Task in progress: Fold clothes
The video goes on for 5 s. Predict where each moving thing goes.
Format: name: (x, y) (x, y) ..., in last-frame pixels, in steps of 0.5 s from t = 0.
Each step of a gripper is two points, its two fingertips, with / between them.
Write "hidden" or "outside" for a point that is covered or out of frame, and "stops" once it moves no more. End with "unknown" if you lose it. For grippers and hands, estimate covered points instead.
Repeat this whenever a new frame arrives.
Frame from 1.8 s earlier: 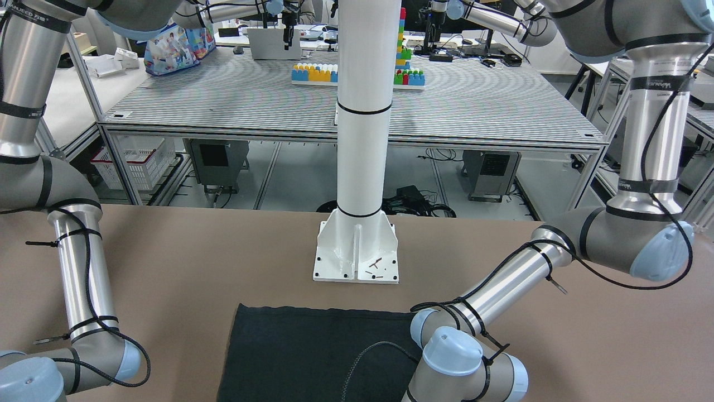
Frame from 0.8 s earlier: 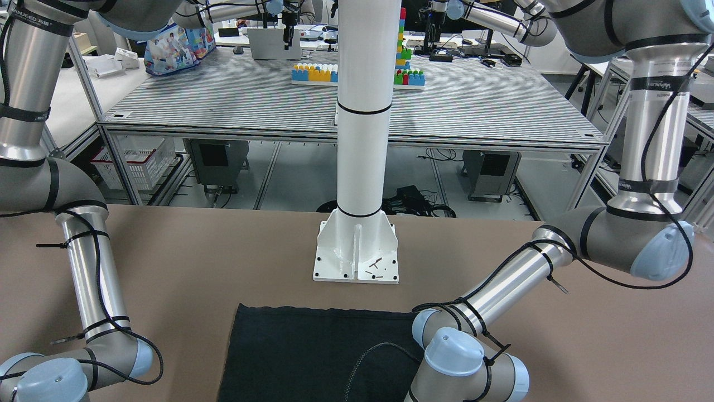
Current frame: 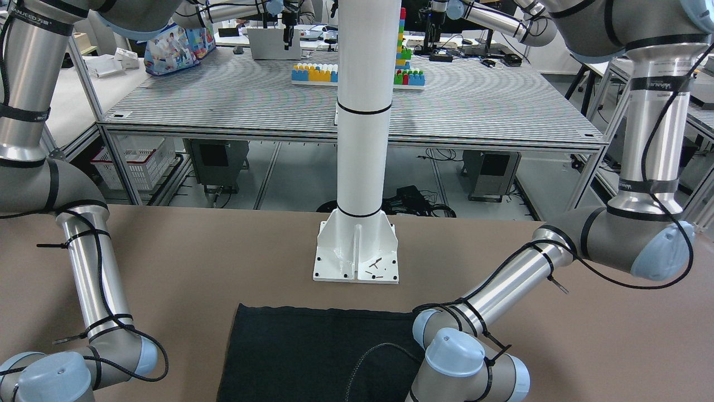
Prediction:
left gripper: outside outside outside outside outside outside (279, 331)/(316, 319) (263, 321)/(297, 312) (242, 308)/(273, 304) (229, 301)/(257, 299) (226, 302)/(254, 301)
right gripper: outside outside outside outside outside outside (419, 345)/(450, 354) (429, 334)/(456, 342) (440, 320)/(464, 326) (448, 312)/(468, 316) (451, 313)/(463, 316)

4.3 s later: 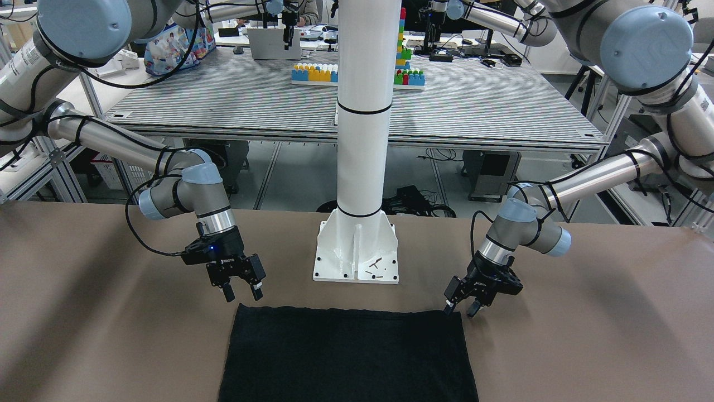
left gripper: (230, 300)/(258, 298) (227, 302)/(255, 300) (224, 303)/(252, 302) (222, 304)/(249, 304) (224, 306)/(247, 306) (231, 306)/(245, 306) (238, 306)/(244, 306) (245, 299)/(248, 299) (246, 299)/(249, 298) (242, 305)/(246, 303) (238, 311)/(243, 309)
right gripper: (447, 312)/(470, 316) (450, 312)/(465, 316) (452, 313)/(460, 316) (454, 314)/(457, 316) (454, 314)/(457, 316) (452, 313)/(456, 315) (451, 312)/(454, 314) (451, 305)/(455, 307) (454, 300)/(458, 302) (459, 298)/(463, 300) (463, 295)/(467, 298)

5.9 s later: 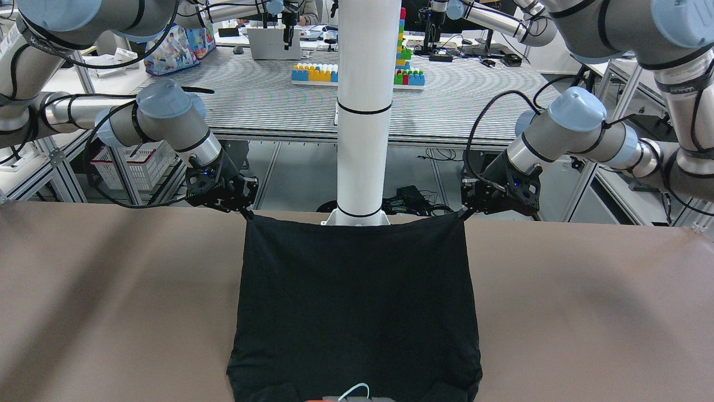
black T-shirt: (356, 314) (356, 327) (357, 341) (359, 362) (359, 369) (359, 374) stops
left gripper: (248, 219)/(252, 217) (249, 250)/(253, 248) (248, 285)/(253, 283) (226, 354)/(231, 351) outside outside outside outside outside outside outside
right gripper: (460, 216)/(464, 219) (465, 253)/(469, 256) (472, 294)/(476, 297) (498, 371)/(504, 374) outside outside outside outside (484, 382)/(520, 398) (477, 372)/(509, 388) (470, 362)/(498, 378)

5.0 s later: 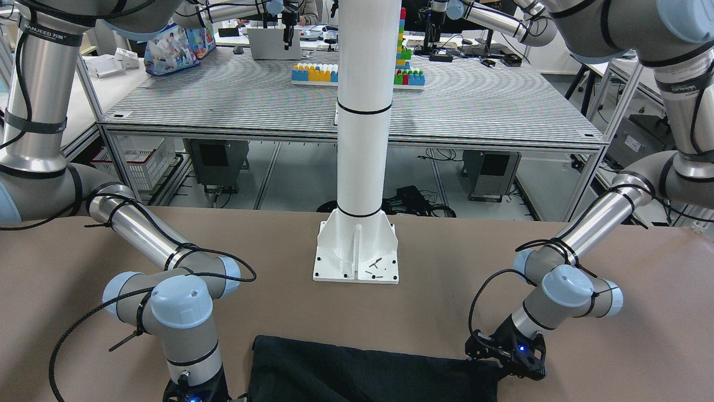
black T-shirt: (359, 377) (355, 377) (350, 376) (346, 376) (353, 379) (373, 386) stops
left gripper: outside outside outside outside outside outside outside outside (278, 401)/(309, 389) (288, 401)/(305, 393) (296, 401)/(302, 396)

